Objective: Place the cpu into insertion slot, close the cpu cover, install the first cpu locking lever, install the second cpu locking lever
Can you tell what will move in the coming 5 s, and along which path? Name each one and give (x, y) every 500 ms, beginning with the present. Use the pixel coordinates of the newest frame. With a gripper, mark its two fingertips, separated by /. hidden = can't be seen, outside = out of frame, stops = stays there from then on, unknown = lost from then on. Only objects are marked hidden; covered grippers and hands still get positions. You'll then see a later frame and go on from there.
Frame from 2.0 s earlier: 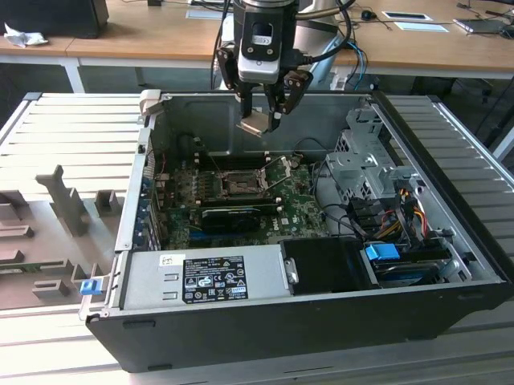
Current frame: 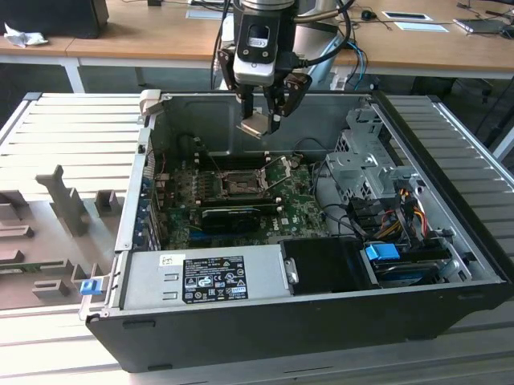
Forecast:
square silver CPU chip: (256, 125) (256, 126) (256, 127) (256, 128) (256, 130) (255, 131) (254, 133) (254, 134) stops
gripper: (274, 139)/(251, 127) (274, 140)/(252, 128) (273, 142)/(252, 129) (273, 143)/(252, 130) (272, 145)/(251, 132) (270, 148)/(250, 134) stops

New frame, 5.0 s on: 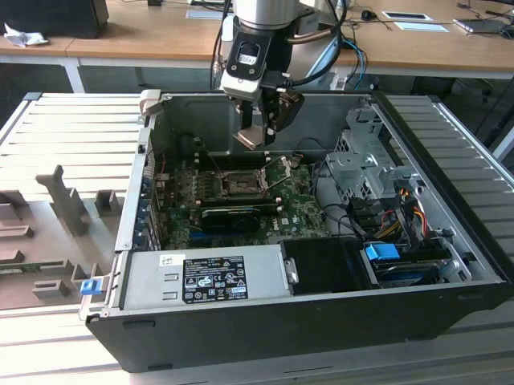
gripper: (269, 151)/(249, 137) (268, 152)/(249, 138) (268, 153)/(248, 139) (267, 154)/(248, 140) (267, 155)/(248, 141) (266, 156)/(247, 141) (266, 157)/(247, 142) (265, 158)/(247, 143) stops

